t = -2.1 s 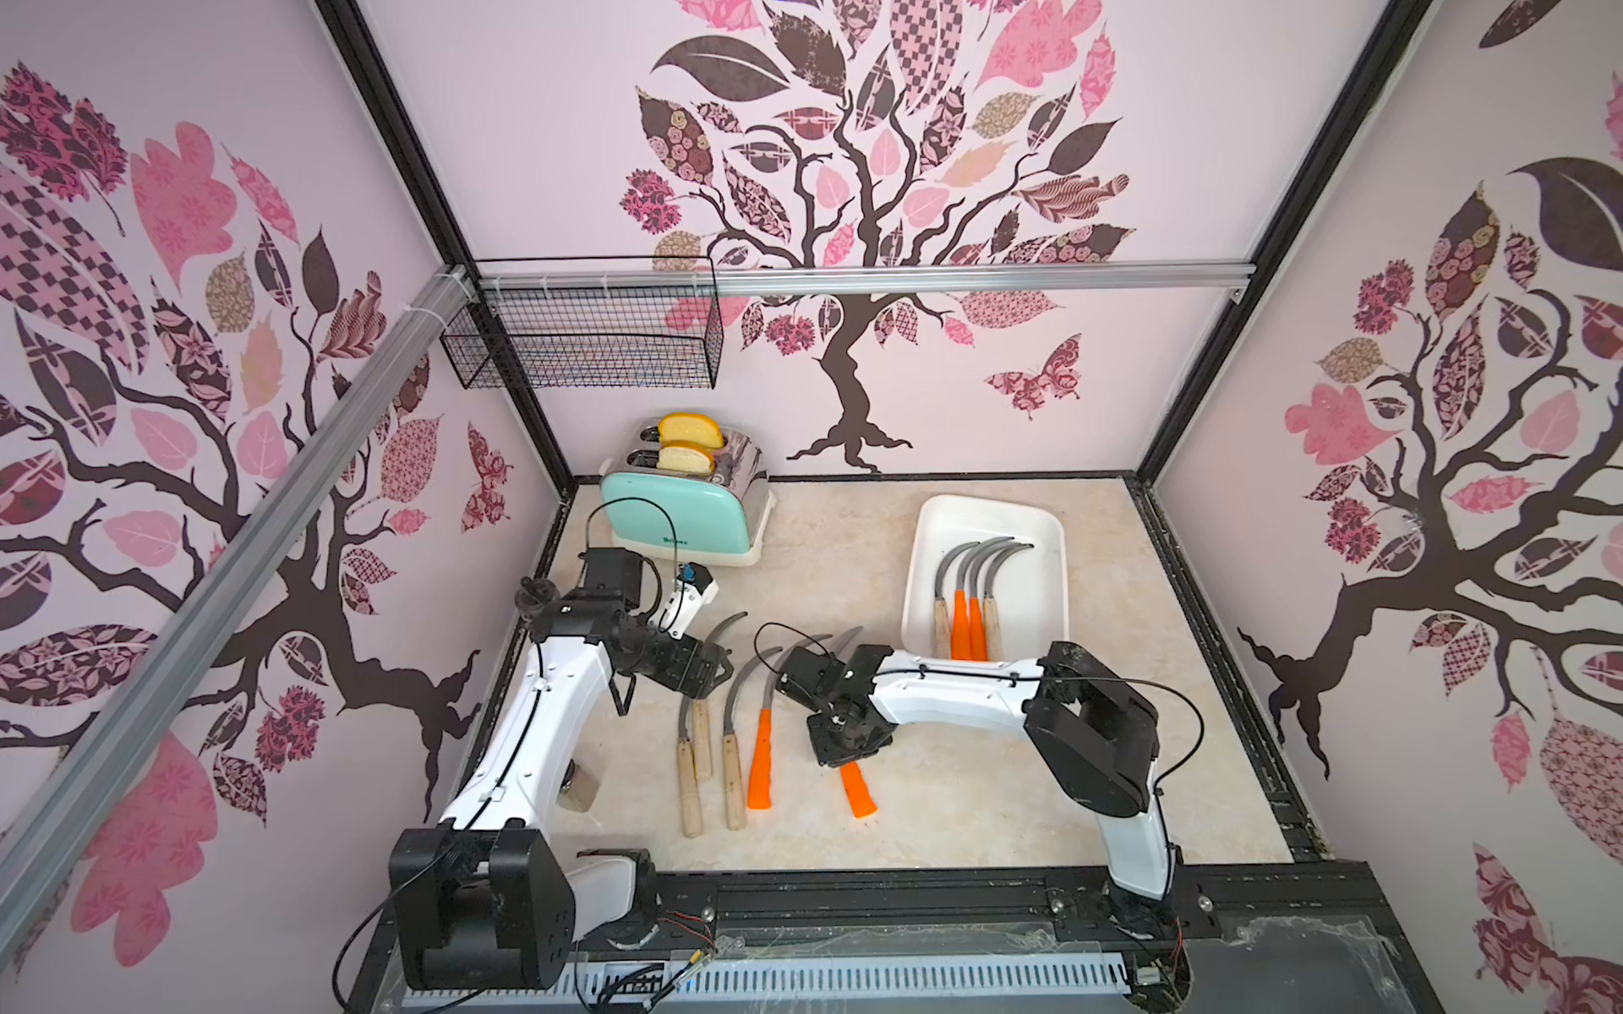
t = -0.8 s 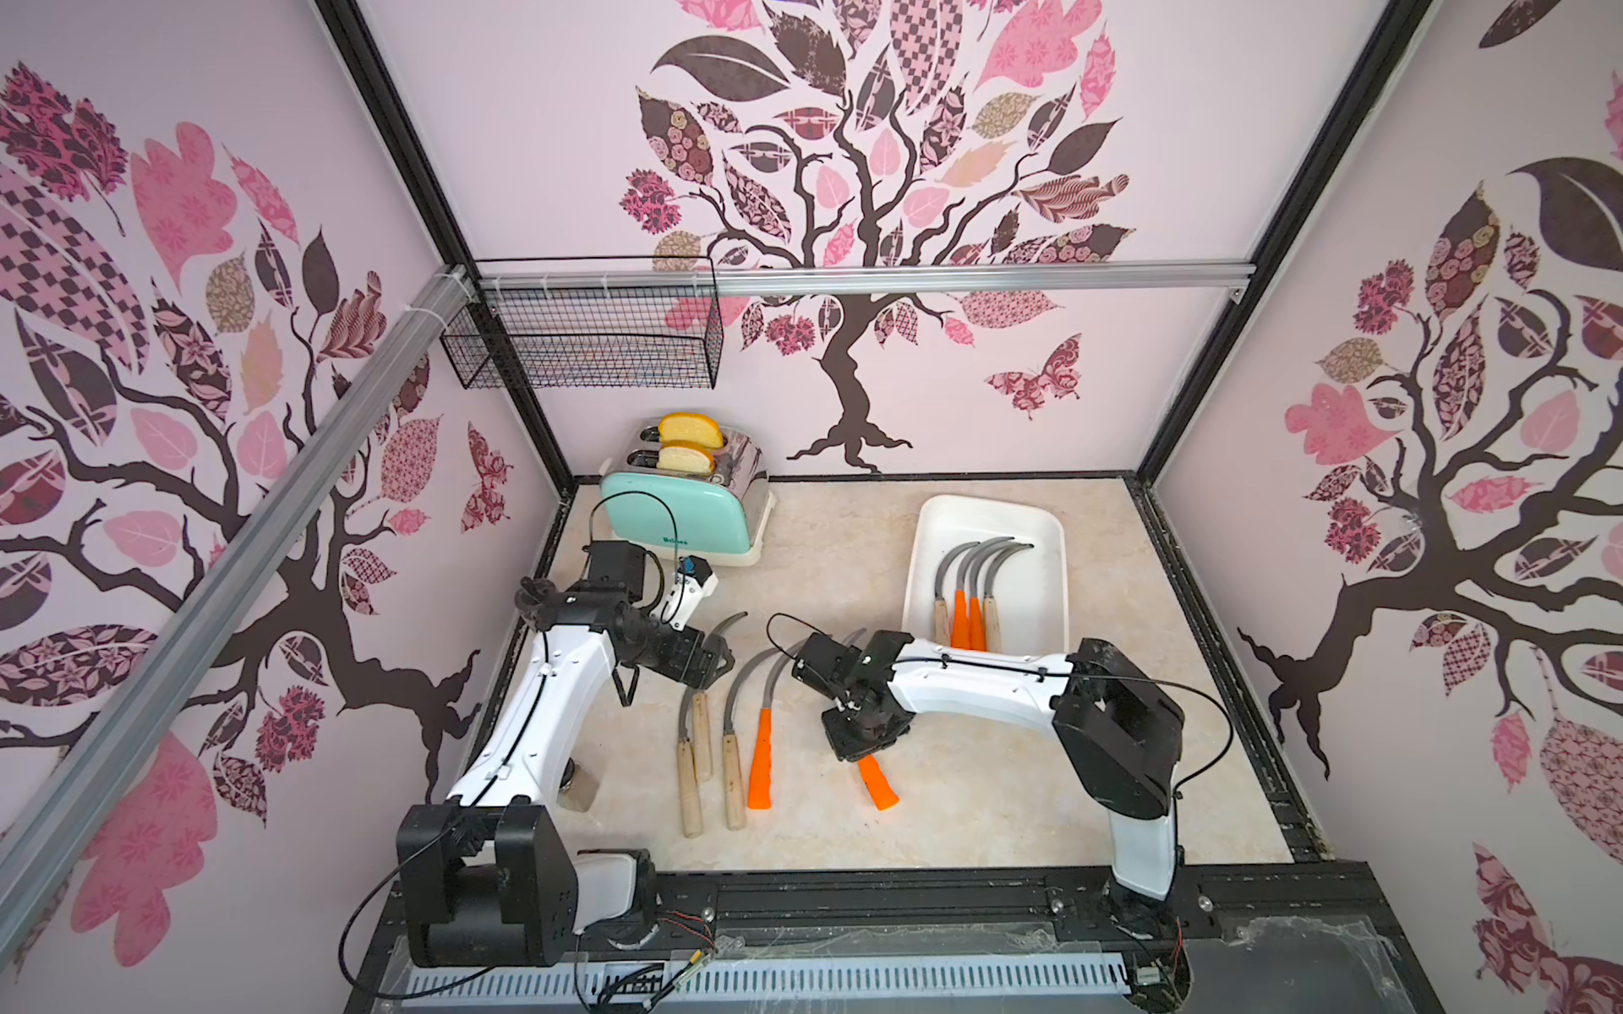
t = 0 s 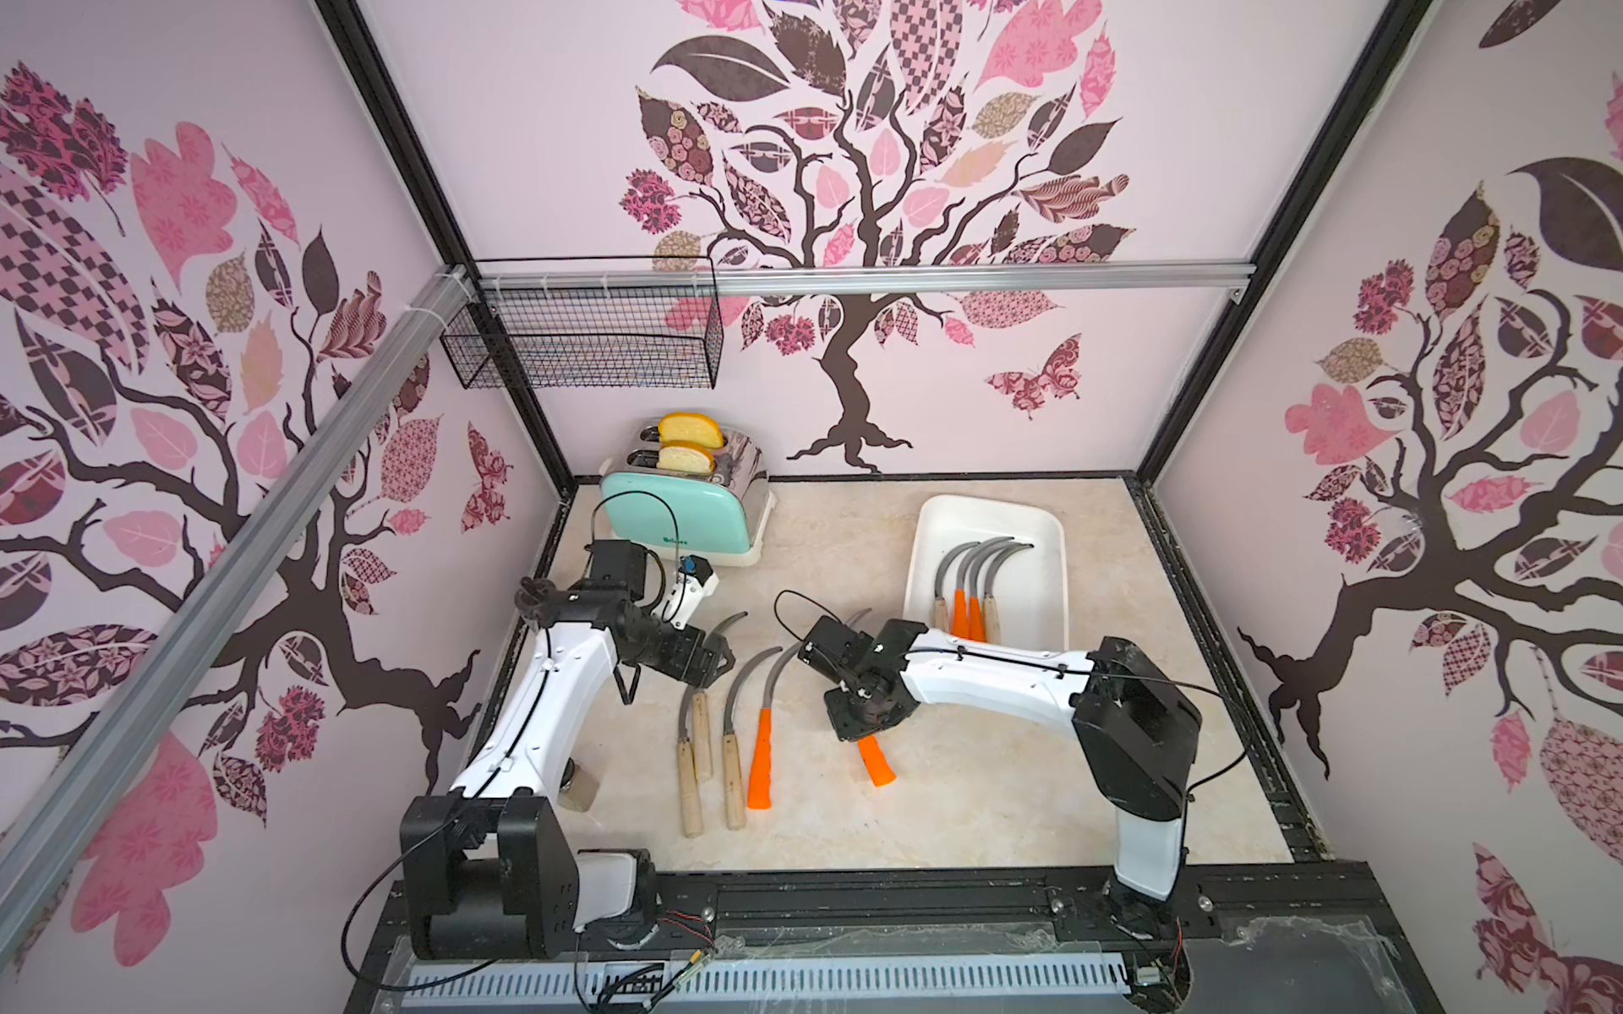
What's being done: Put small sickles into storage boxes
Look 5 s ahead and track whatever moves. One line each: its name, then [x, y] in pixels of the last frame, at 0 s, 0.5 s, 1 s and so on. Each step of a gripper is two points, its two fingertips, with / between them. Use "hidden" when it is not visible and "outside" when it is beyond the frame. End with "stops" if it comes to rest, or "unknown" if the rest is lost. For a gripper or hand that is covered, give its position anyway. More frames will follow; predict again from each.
orange-handled sickle: [857, 702] [857, 684] [870, 613] [954, 568] [971, 581] [974, 591] [974, 598] stops
robot's left gripper: [683, 643]/[731, 664] [683, 643]/[731, 663] [683, 642]/[732, 662] [684, 635]/[732, 656] [685, 633]/[733, 654] [686, 633]/[733, 653] [686, 631]/[733, 651] [687, 633]/[734, 652] [687, 633]/[734, 654] [682, 624]/[732, 644] [663, 602]/[723, 614]
robot's right gripper: [851, 726]/[863, 722] [849, 706]/[862, 701] [860, 634]/[873, 632] [934, 583]/[946, 583] [959, 583]/[970, 585] [960, 590]/[971, 592] [959, 597]/[969, 599] [957, 606]/[967, 608] [954, 605]/[973, 608] [959, 585]/[981, 589] [883, 608]/[907, 606]

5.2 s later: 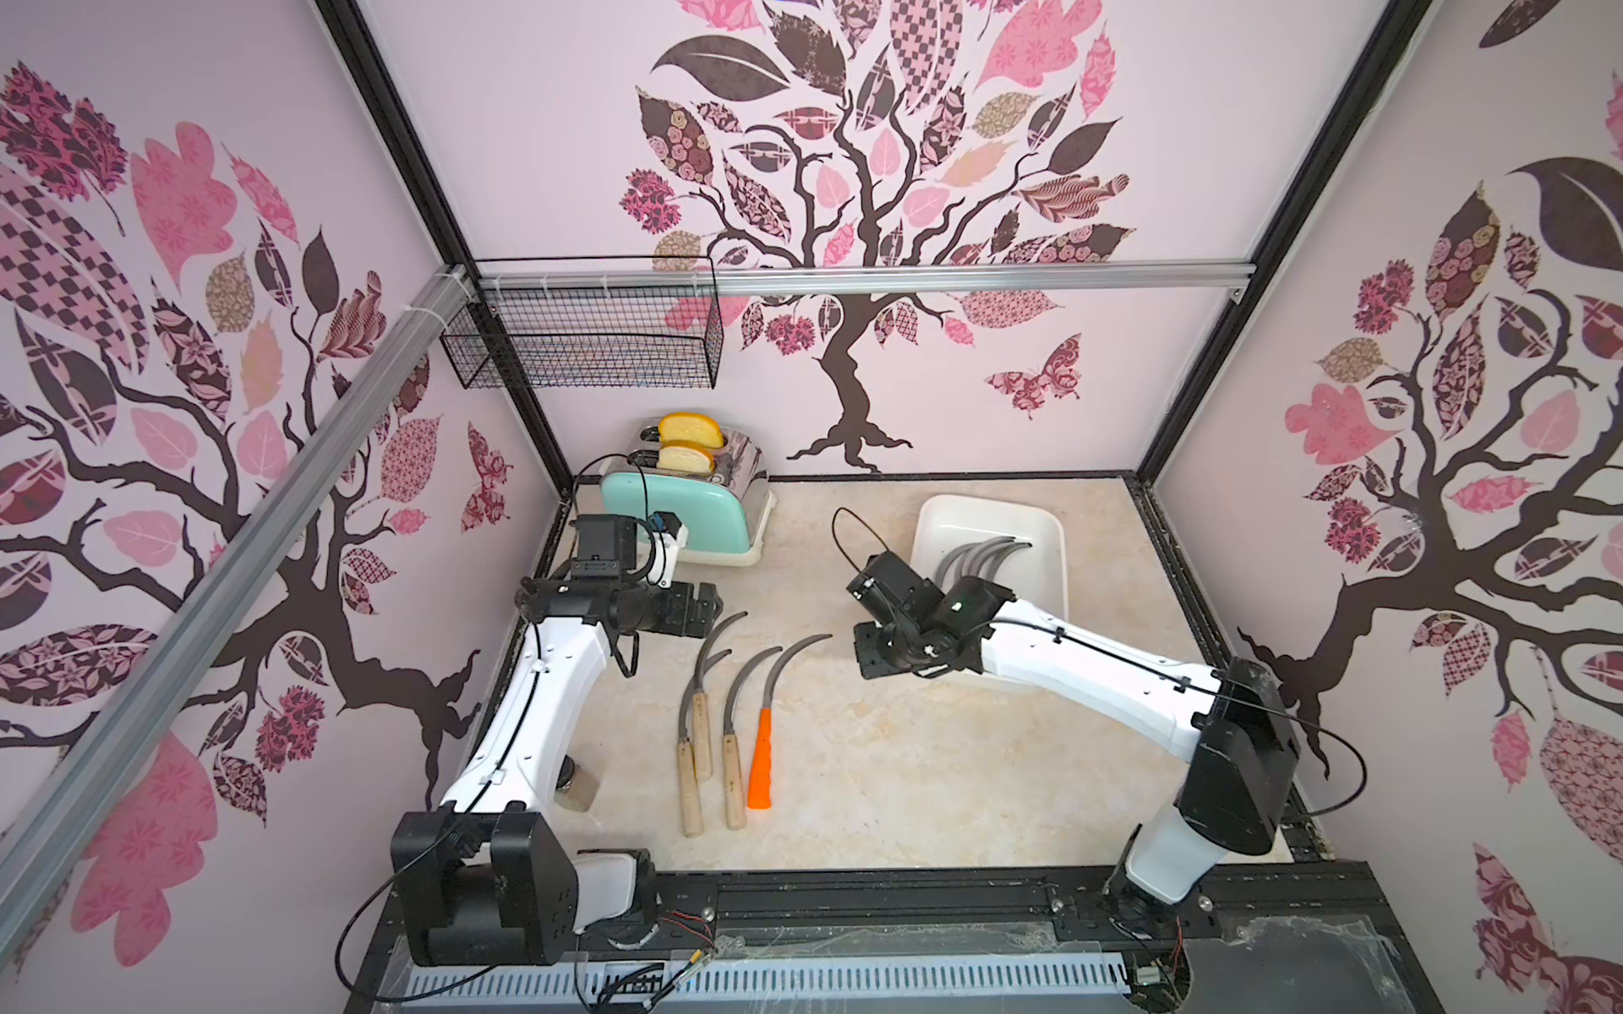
orange-handled sickle: [774, 722] [774, 722] [774, 722] [774, 722] [774, 722] [774, 722] [774, 722] [784, 722] [798, 721] stops
robot's right gripper: [859, 657]/[885, 653] [778, 743]/[804, 736] [752, 744]/[779, 737] [753, 753]/[779, 745] [745, 750]/[772, 742] [747, 759]/[774, 750] [749, 761]/[776, 752] [756, 761]/[781, 752] [802, 762]/[824, 754] [813, 763]/[834, 755] [817, 763]/[835, 756]

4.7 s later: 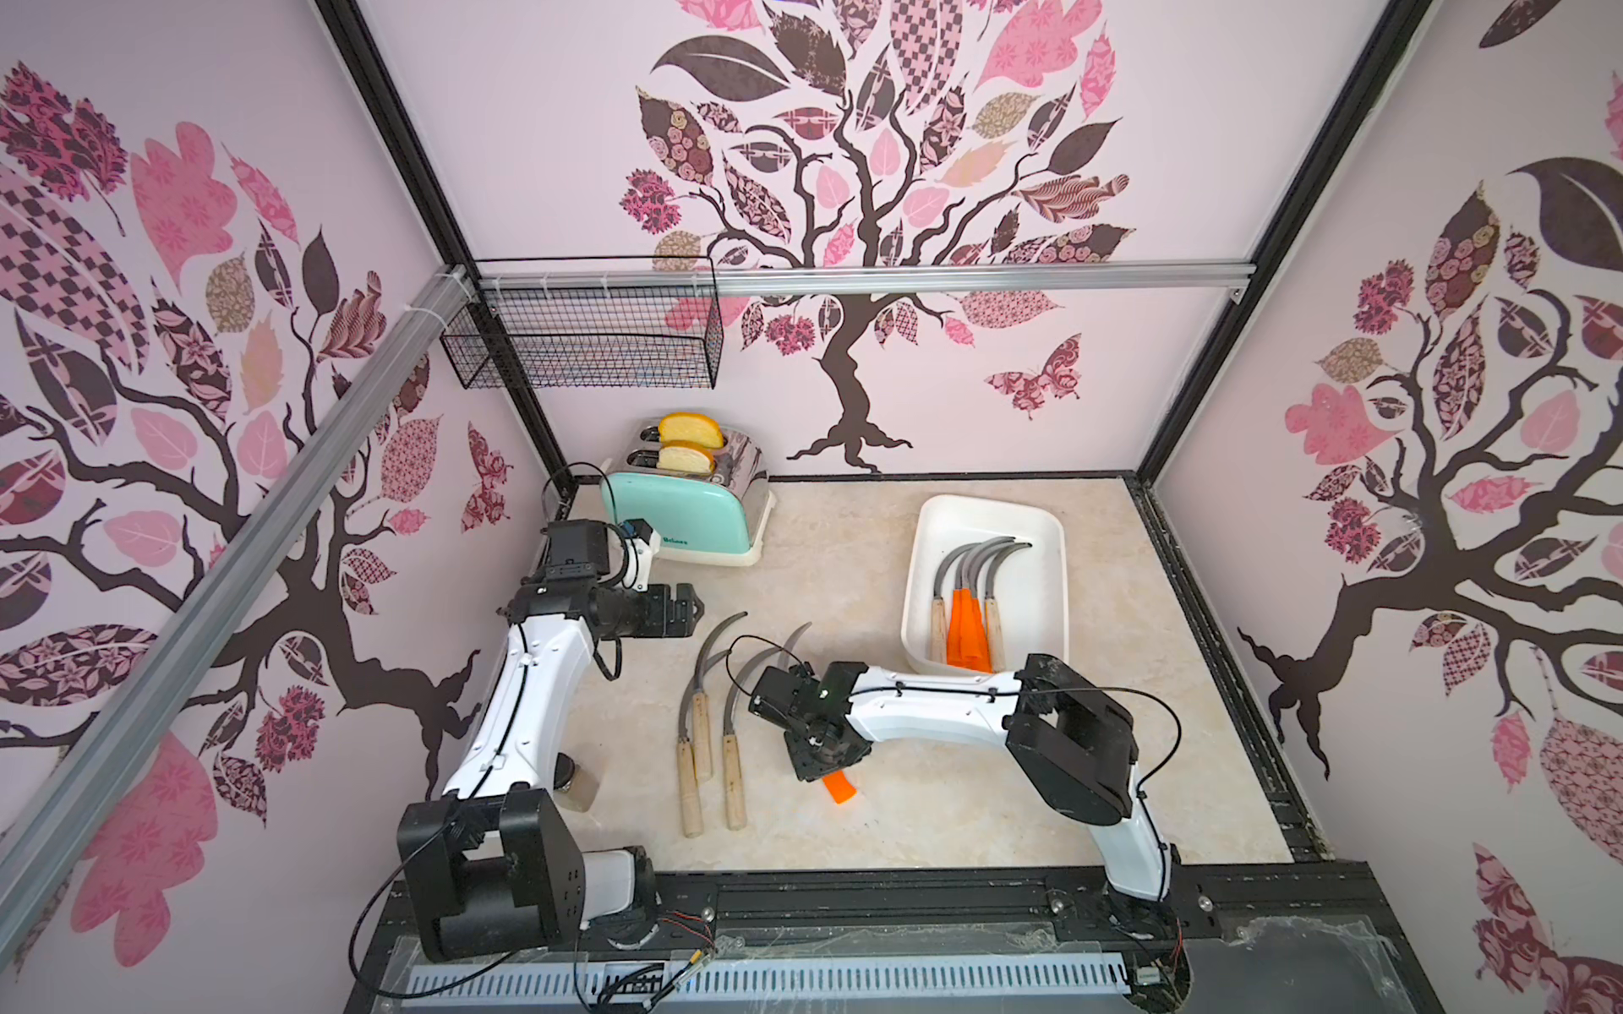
orange-handled sickle: [809, 720] [811, 720] [811, 717] [814, 712] [819, 705] [823, 686] [826, 667] [842, 639] [904, 575] [955, 528] [963, 544]
robot's right gripper: [813, 763]/[834, 755] [818, 763]/[834, 756] [818, 763]/[834, 755] [820, 756]/[836, 749] [824, 746]/[840, 739] [822, 738]/[838, 731] [818, 711]/[835, 704] [833, 680]/[850, 674] [888, 609]/[905, 607] [953, 580]/[970, 581] [992, 585]/[1009, 588]

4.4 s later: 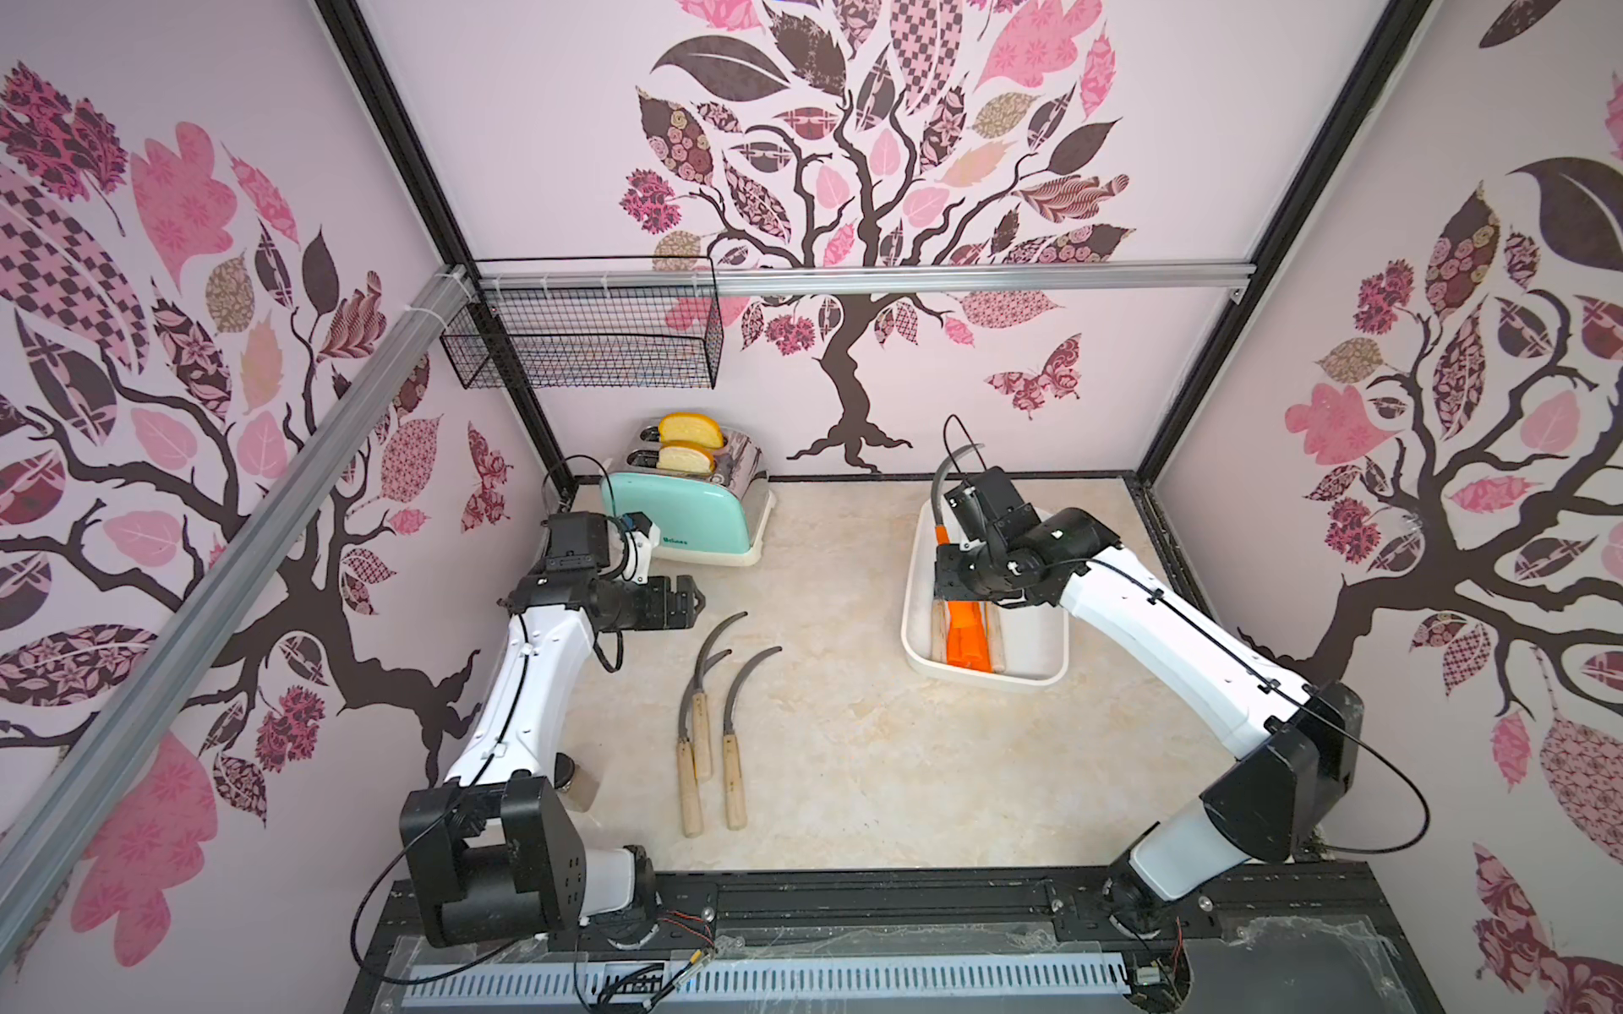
orange-handled sickle: [954, 525] [961, 541] [969, 557] [976, 573] [972, 586] [968, 598] stops
robot's right gripper: [942, 579]/[959, 580] [990, 585]/[1007, 587] [984, 595]/[1000, 598] [965, 608]/[980, 611] [954, 615]/[969, 619] [947, 619]/[962, 622] [941, 624]/[956, 627] [943, 621]/[959, 624] [943, 619]/[961, 622] [952, 595]/[972, 597] [930, 606]/[953, 606]

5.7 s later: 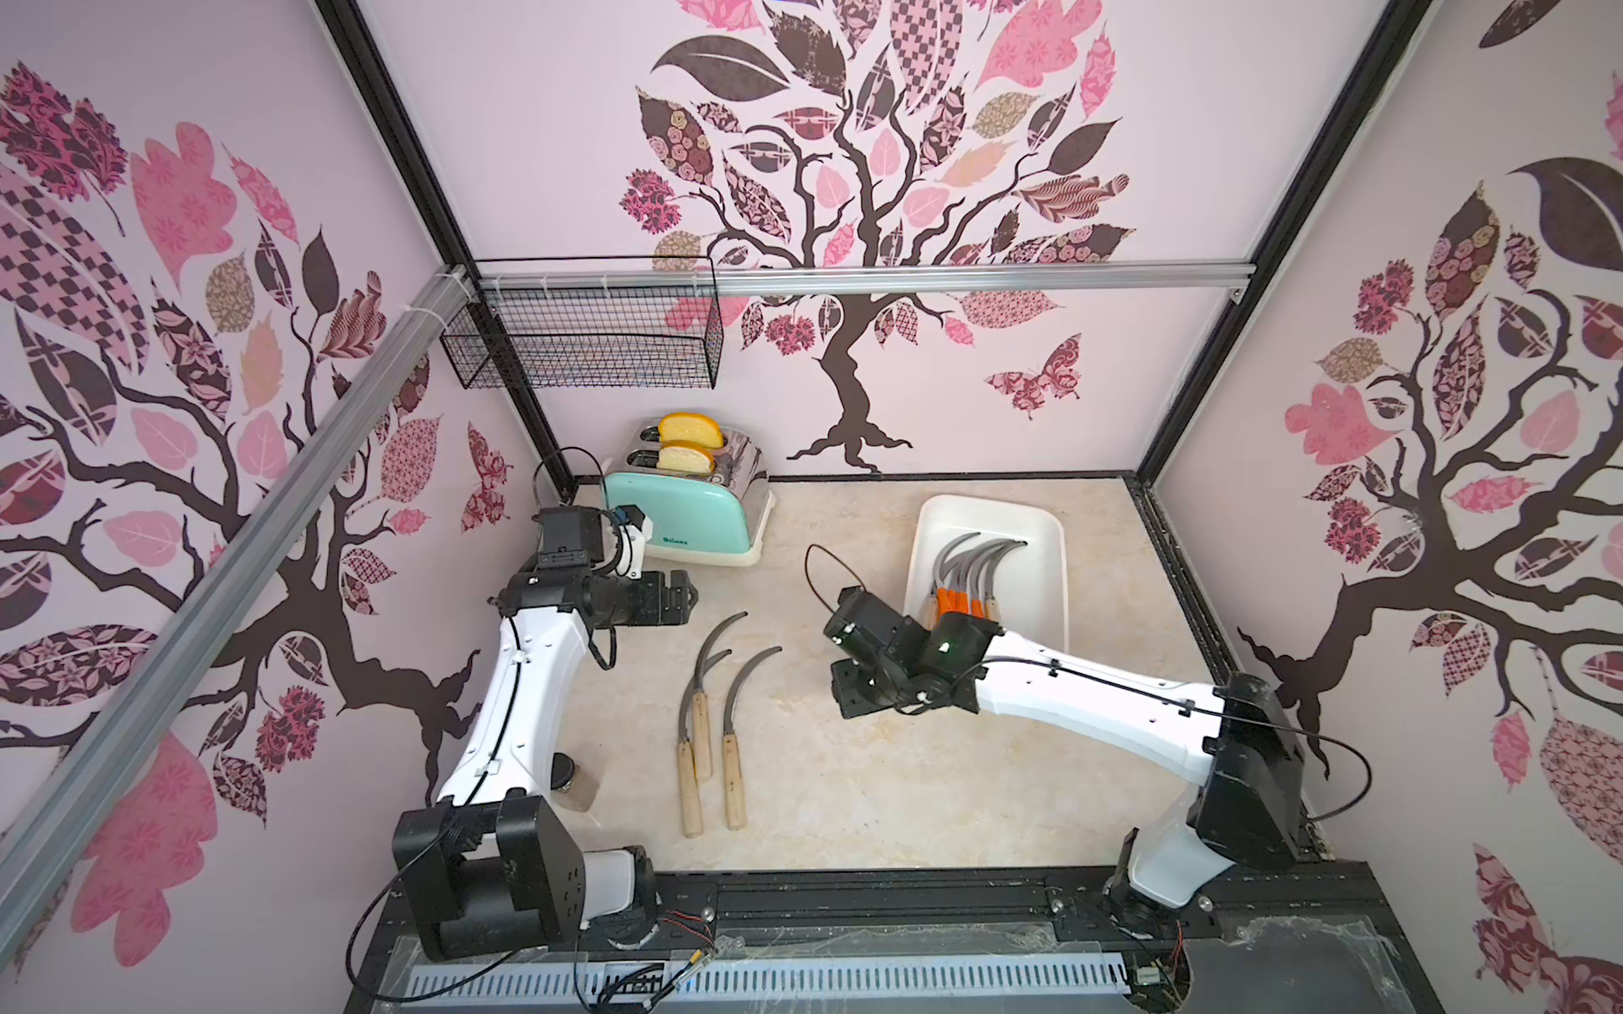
robot's left gripper: [633, 598]/[695, 596] [623, 591]/[686, 592] [619, 588]/[684, 589] [620, 591]/[684, 595] [633, 607]/[694, 618] [639, 606]/[699, 615] [639, 605]/[699, 613] [627, 598]/[690, 599] [593, 602]/[657, 590] stops
robot's right gripper: [832, 695]/[858, 688] [776, 754]/[836, 734] [808, 754]/[863, 747] [777, 766]/[833, 756] [762, 779]/[813, 764] [763, 774]/[814, 769] [732, 782]/[783, 766] [757, 767]/[798, 748] [730, 783]/[771, 761] [721, 788]/[761, 765] [724, 791]/[760, 768]

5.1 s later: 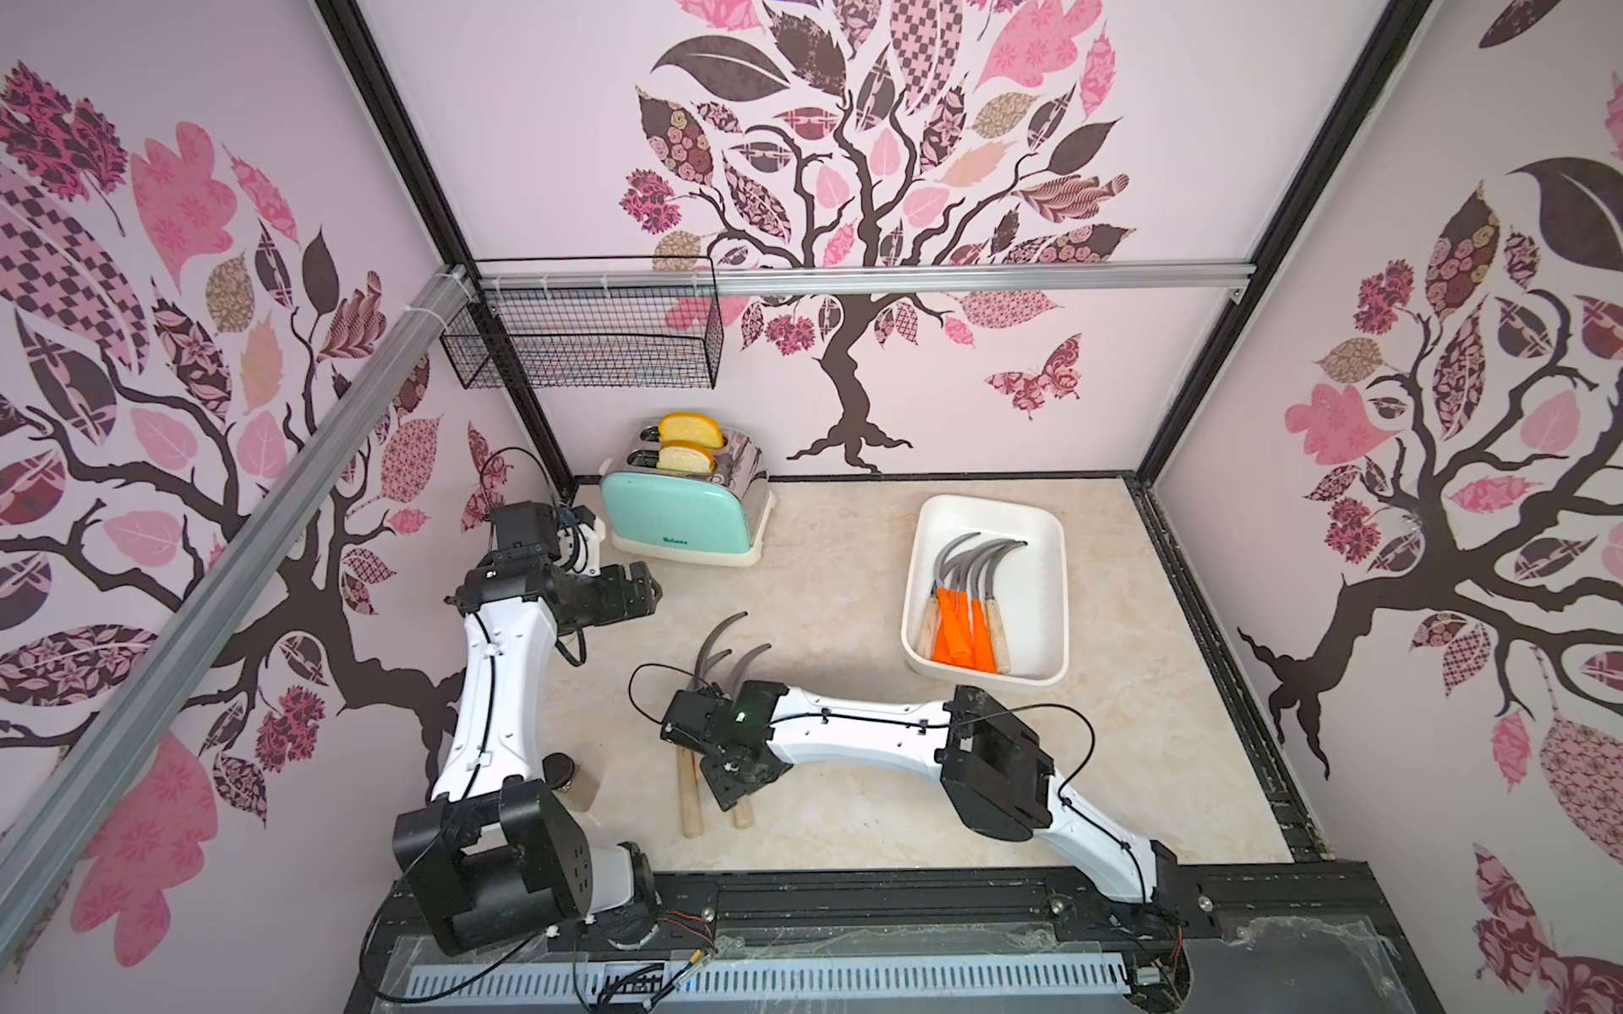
wooden-handled sickle: [735, 738] [733, 735] [733, 733] [733, 732] [735, 730] [737, 729] [744, 726] [758, 708] [773, 688] [807, 629] [849, 568]
robot's left gripper: [597, 607]/[658, 592] [600, 606]/[660, 592] [602, 607]/[663, 594] [602, 606]/[663, 593] [602, 604]/[662, 591] [602, 603]/[662, 590] [601, 598]/[661, 586] [600, 596]/[661, 584] [599, 594]/[660, 581] [605, 595]/[664, 582] [646, 590]/[701, 588]
robot's right gripper: [725, 792]/[761, 769] [732, 792]/[760, 773] [737, 793]/[760, 777] [742, 792]/[761, 778] [747, 789]/[761, 780] [749, 787]/[762, 778] [759, 782]/[773, 773] [773, 774]/[786, 764] [788, 750]/[801, 741] [805, 687]/[819, 680] [905, 600]/[920, 598]

